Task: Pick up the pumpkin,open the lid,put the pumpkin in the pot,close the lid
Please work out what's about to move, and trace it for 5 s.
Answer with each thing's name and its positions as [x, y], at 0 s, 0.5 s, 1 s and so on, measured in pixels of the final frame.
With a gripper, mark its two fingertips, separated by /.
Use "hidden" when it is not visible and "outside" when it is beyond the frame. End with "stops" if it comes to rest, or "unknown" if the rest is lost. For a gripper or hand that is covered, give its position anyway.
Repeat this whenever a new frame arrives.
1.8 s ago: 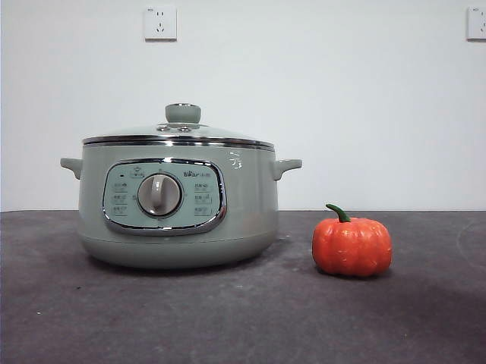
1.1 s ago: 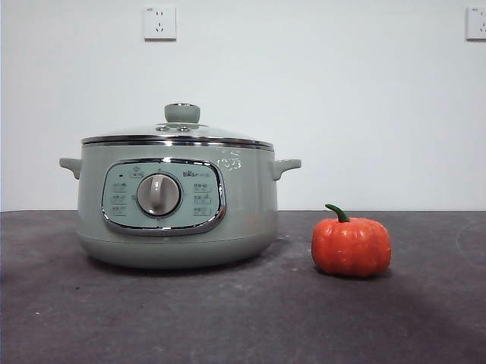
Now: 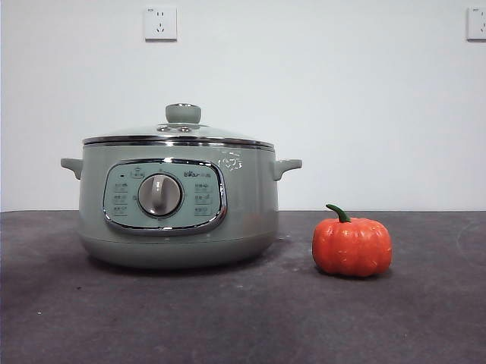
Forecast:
orange toy pumpkin: [352, 244] [352, 244] [352, 244] [352, 244] [350, 244] [353, 241] [377, 90] [400, 33] [405, 27] stops
left gripper: outside outside outside outside outside outside [62, 20]/[100, 0] [142, 81]/[187, 63] [162, 114]/[207, 100] [163, 127]/[209, 118] [165, 119]/[201, 113]
right gripper: outside outside [332, 123]/[392, 146] [317, 203]/[376, 209] [320, 250]/[381, 244] [322, 245]/[378, 240] [345, 85]/[410, 94] [367, 22]/[435, 40] [371, 15]/[439, 35] stops

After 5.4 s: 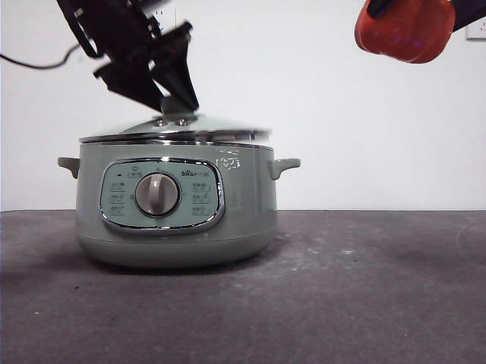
orange toy pumpkin: [405, 27] [345, 32] [209, 90] hidden hidden hidden hidden hidden hidden hidden hidden
glass pot lid with green knob: [175, 124] [111, 5] hidden hidden hidden hidden [117, 18] [162, 85] [178, 124] stops
left gripper: [167, 112]/[196, 108] outside outside outside outside outside outside [152, 68]/[186, 63] [171, 117]/[201, 113] [170, 116]/[200, 113] [169, 120]/[203, 116]
right gripper: [371, 15]/[438, 35] [317, 17]/[377, 44] [183, 79]/[235, 97] [159, 166]/[211, 170] [154, 183]/[213, 187] outside outside outside outside outside outside

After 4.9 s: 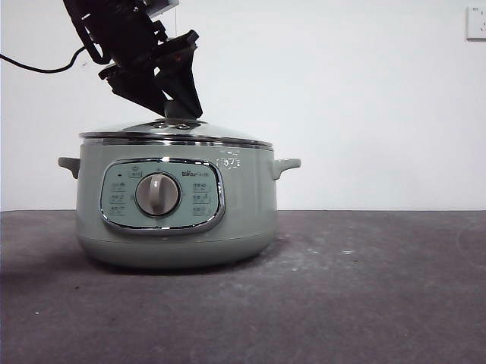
left gripper: [170, 118]/[200, 116] [167, 121]/[207, 114] [107, 17]/[150, 0] outside outside outside outside outside outside outside outside

